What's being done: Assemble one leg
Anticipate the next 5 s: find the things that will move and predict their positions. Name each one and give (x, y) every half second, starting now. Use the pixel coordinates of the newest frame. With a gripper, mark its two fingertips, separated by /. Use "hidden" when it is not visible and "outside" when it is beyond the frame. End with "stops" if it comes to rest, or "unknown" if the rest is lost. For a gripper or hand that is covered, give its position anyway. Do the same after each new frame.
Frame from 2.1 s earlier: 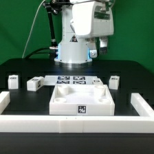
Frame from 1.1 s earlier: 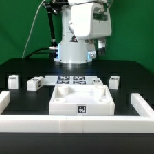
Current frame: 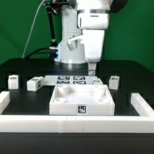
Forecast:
white square tabletop: (82, 99) (82, 99) (82, 100) (80, 101) (82, 102) (92, 104) (109, 107) (111, 107) stops
gripper: (91, 75)/(90, 71) (80, 90)/(81, 83) (78, 93)/(79, 87) (79, 90)/(79, 89) (79, 90)/(79, 90) (86, 92)/(86, 92) (101, 96)/(100, 95) (101, 97)/(100, 95) (102, 100)/(99, 92) (101, 97)/(99, 90) (99, 72)/(100, 68)

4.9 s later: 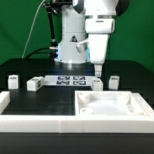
gripper: (99, 76)/(100, 71) (97, 72)/(103, 68) (93, 72)/(109, 70) (94, 72)/(114, 71) (99, 72)/(119, 72) (99, 73)/(118, 73) (103, 71)/(123, 72) (108, 73)/(127, 74) (105, 78)/(124, 79) (105, 80)/(124, 81) (110, 80)/(118, 81)

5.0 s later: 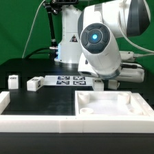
white table leg with tags: (113, 83) (113, 83) (113, 77) (112, 72) (108, 68) (115, 66) (125, 67) (129, 70) (137, 75) (139, 81) (139, 87)
gripper: (110, 80)/(118, 81) (110, 80)/(118, 81) (109, 66)/(118, 67) (108, 71)/(117, 71) (100, 65)/(110, 65) (108, 60)/(118, 59) (119, 60)/(130, 59) (121, 62)/(132, 61) (129, 68)/(140, 67) (132, 69)/(143, 68) (132, 73)/(144, 73)

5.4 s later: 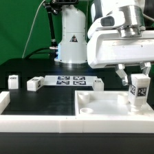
white table leg with tags: (139, 92) (138, 93) (138, 94) (137, 95) (138, 95) (138, 95) (139, 95) (139, 95) (139, 95) (136, 95) (137, 95)
gripper: (130, 84)/(142, 83) (131, 84)/(142, 83) (128, 83)/(139, 83) (129, 87)/(140, 86) (126, 89)/(142, 87) (122, 89)/(146, 87) (125, 80)/(150, 78) (129, 82)/(153, 78) (125, 88)/(151, 83) (131, 86)/(144, 84) (131, 86)/(144, 85)

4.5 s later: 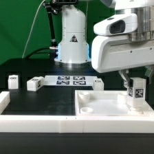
white table leg with tags: (136, 95) (137, 95) (137, 96) (139, 96) (140, 96) (140, 96) (140, 96) (138, 96) (135, 96) (138, 97) (137, 97)
gripper: (131, 86)/(144, 84) (131, 86)/(144, 85) (131, 86)/(144, 87) (135, 85)/(146, 88) (128, 85)/outside (129, 89)/outside (134, 89)/(150, 87) (133, 89)/(146, 87) (129, 88)/(143, 88) (136, 88)/(145, 91) (136, 87)/(148, 91)

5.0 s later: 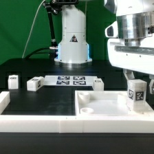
gripper: (136, 87)/(148, 91) (128, 88)/outside (126, 90)/outside (129, 90)/(150, 87) (130, 90)/(143, 89) (129, 89)/(142, 90) (132, 89)/(141, 91) (133, 88)/(143, 92) (126, 88)/(152, 91) (127, 89)/outside (125, 90)/(152, 88)

